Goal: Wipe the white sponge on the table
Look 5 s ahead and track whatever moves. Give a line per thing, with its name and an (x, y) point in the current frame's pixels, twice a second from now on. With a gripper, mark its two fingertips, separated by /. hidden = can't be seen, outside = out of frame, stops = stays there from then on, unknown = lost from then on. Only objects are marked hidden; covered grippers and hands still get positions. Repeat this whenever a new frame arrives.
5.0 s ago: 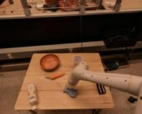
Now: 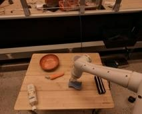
blue-gray sponge: (75, 85) (76, 87) (76, 88) (76, 89) (77, 91) (76, 93) (72, 94) (69, 91) (69, 86) (73, 87) (78, 89)
robot's right gripper: (71, 79)/(72, 78) (69, 79)/(69, 78) (73, 79)/(73, 78) (69, 80)/(69, 79) (73, 84)/(73, 83) (72, 88)/(72, 87) (67, 89)/(67, 88) (63, 88)/(63, 87) (63, 82)/(62, 81) (69, 79)/(68, 78) (73, 84)/(73, 83)

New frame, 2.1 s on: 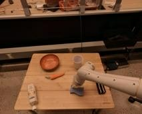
blue-gray sponge: (77, 91) (76, 94) (71, 94) (69, 90) (69, 85) (74, 87) (78, 90) (75, 92) (67, 89) (63, 87) (70, 89)
robot's right gripper: (73, 85)/(73, 84) (72, 88)/(71, 87) (66, 89)/(65, 88) (63, 87)/(63, 86) (63, 81)/(63, 80) (70, 80)/(70, 79) (73, 86)/(73, 85) (71, 91)/(70, 90) (60, 89)/(60, 88) (56, 82)/(55, 82) (66, 79)/(65, 78)

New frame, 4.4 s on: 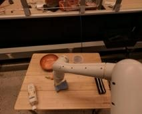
blue-gray sponge: (61, 86) (69, 89) (76, 91) (80, 93) (71, 92) (66, 91) (74, 88) (81, 84) (77, 90) (69, 92) (66, 87)
robot's right gripper: (55, 84)/(55, 83) (63, 79)/(62, 78) (75, 82)/(75, 81) (75, 90)/(75, 89) (64, 92)/(64, 91) (58, 87)/(58, 86) (67, 80)/(67, 79) (77, 80)/(77, 79) (73, 86)/(73, 85) (63, 89)/(62, 89) (58, 85)/(58, 85)

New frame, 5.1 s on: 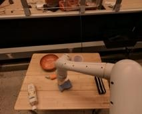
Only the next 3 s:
blue-gray sponge: (65, 86) (75, 86) (83, 87) (84, 89) (83, 90) (79, 92) (69, 92)
robot's right gripper: (59, 83)/(59, 82) (69, 78)/(69, 77) (80, 82)/(80, 81) (81, 83)/(81, 82) (80, 84)/(80, 83) (76, 86)/(76, 85) (63, 88)/(62, 87)

